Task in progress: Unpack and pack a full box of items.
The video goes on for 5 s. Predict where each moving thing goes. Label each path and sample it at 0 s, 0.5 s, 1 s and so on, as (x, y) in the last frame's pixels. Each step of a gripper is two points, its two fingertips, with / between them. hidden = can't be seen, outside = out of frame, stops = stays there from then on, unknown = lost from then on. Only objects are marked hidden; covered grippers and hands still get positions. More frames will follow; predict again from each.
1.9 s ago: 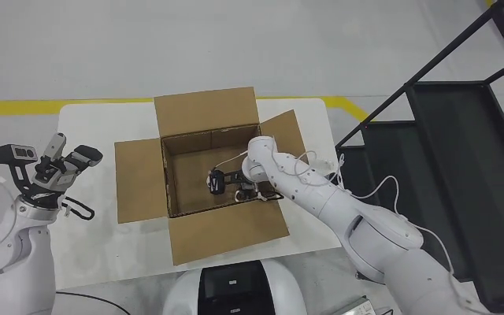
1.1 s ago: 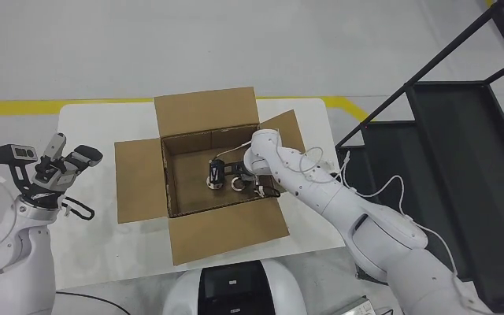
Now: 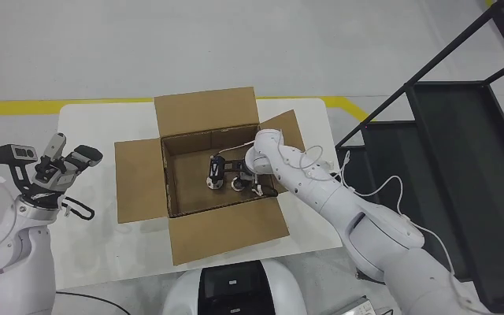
silver metal ring: (238, 184) (238, 184) (237, 183) (233, 172) (244, 163) (280, 156) (320, 164) (325, 173) (324, 174) (329, 183) (333, 197)
robot's right gripper: (237, 189)/(239, 167) (237, 185)/(238, 172) (236, 182)/(236, 175) (233, 173)/(233, 172) (238, 158)/(238, 156) (280, 149)/(281, 148) (325, 156)/(326, 155) (325, 169)/(326, 168) (325, 169)/(326, 168) (330, 176)/(331, 175) (336, 192)/(337, 191)

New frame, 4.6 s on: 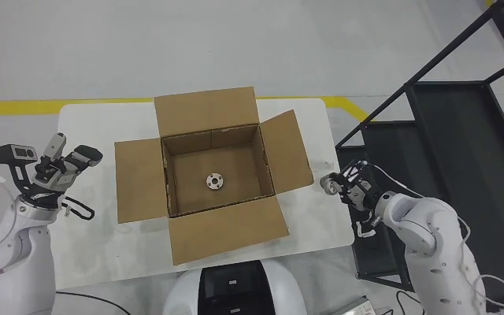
silver metal ring: (331, 186) (333, 200) (333, 203) (332, 204) (331, 206) (330, 206) (330, 206) (330, 206) (330, 206) hidden hidden
robot's right gripper: (332, 182)/(333, 181) (335, 195)/(336, 195) (338, 198)/(339, 198) (326, 207)/(353, 191) (336, 208)/(370, 185) (314, 191)/(347, 155) (305, 188)/(337, 152) (279, 193)/(306, 147) (226, 197)/(247, 152) (225, 196)/(246, 152) (201, 195)/(218, 150)

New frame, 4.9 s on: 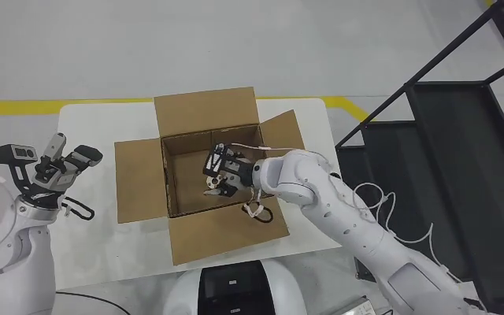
round metal flange with holes: (215, 181) (215, 181) (215, 181) (215, 181) (215, 181) (215, 181) (213, 180) (206, 163) (221, 170) (225, 173) (238, 166)
robot's right gripper: (205, 198)/(222, 152) (211, 200)/(218, 157) (206, 198)/(213, 155) (217, 203)/(224, 162) (209, 201)/(217, 162) (208, 201)/(218, 164) (209, 190)/(213, 175) (201, 173)/(205, 156) (218, 175)/(222, 156) (221, 184)/(223, 165) (224, 180)/(227, 160)

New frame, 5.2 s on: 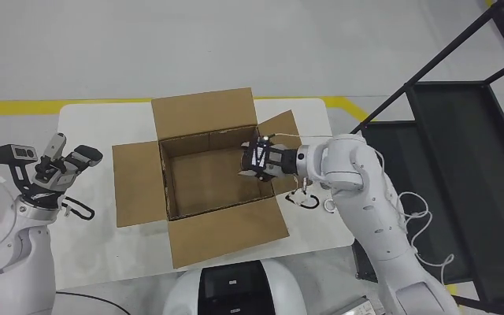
round metal flange with holes: (247, 161) (272, 160) (297, 159) (325, 167) (329, 198) (319, 211) (308, 213) stops
robot's right gripper: (239, 172)/(243, 152) (291, 169)/(298, 150) (291, 169)/(298, 150) (322, 175)/(330, 158) (319, 205)/(327, 192) (312, 218)/(320, 206) (301, 219)/(309, 207) (297, 227)/(317, 197) (304, 235)/(316, 200) (306, 224)/(323, 186) (302, 228)/(317, 191)

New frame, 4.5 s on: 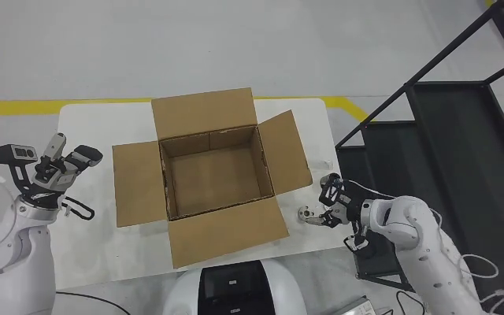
round metal flange with holes: (306, 213) (306, 213) (306, 213) (306, 213) (306, 213) (306, 213) (307, 209) (312, 208) (311, 207) (303, 204) (265, 192)
robot's right gripper: (306, 224)/(323, 186) (302, 228)/(317, 191) (302, 228)/(318, 191) (303, 229)/(318, 191) (302, 230)/(315, 195) (301, 226)/(312, 199) (303, 214)/(309, 200) (305, 217)/(311, 200) (306, 217)/(312, 198) (295, 214)/(301, 193) (255, 202)/(259, 181)

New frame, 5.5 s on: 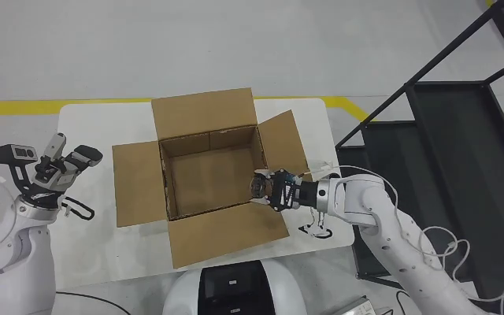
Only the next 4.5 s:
round metal flange with holes: (258, 187) (240, 178) hidden hidden hidden (218, 185) stops
robot's right gripper: (250, 198)/(254, 176) (237, 189)/(240, 168) (219, 186)/(221, 167) (224, 187)/(225, 168) (221, 190)/(222, 173) (216, 192)/(217, 176) (211, 201)/(212, 163) (206, 212)/(200, 162) (242, 198)/(259, 148) (247, 201)/(264, 151)

